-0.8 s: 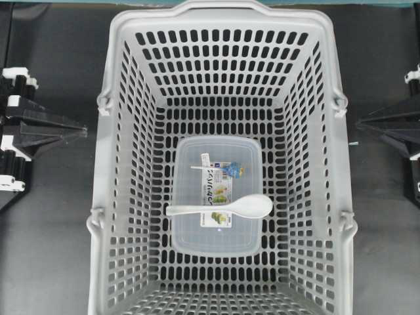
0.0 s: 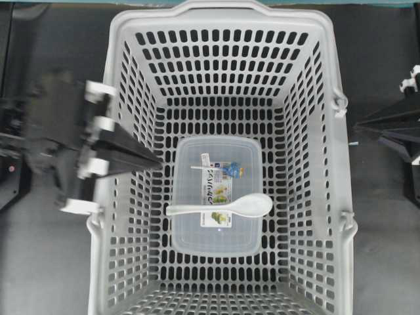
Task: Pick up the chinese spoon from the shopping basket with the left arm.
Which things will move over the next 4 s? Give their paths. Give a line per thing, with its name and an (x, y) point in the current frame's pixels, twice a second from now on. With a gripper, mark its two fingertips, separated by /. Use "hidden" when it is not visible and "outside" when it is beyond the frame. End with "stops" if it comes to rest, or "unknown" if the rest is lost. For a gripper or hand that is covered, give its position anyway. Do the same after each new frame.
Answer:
white chinese spoon: (224, 207) (224, 207) (224, 207) (223, 206) (221, 204) (223, 191) (225, 182) (224, 184) (228, 190)
robot's left gripper: (161, 163)/(160, 168) (205, 175)/(204, 185) (218, 176)/(214, 223) (219, 189)/(216, 232) (219, 203)/(218, 214) (230, 185)/(230, 199) (228, 173)/(228, 187) (228, 178)/(227, 192) (230, 183)/(230, 197)
robot's right gripper: (360, 131)/(359, 118) (362, 151)/(356, 102) stops

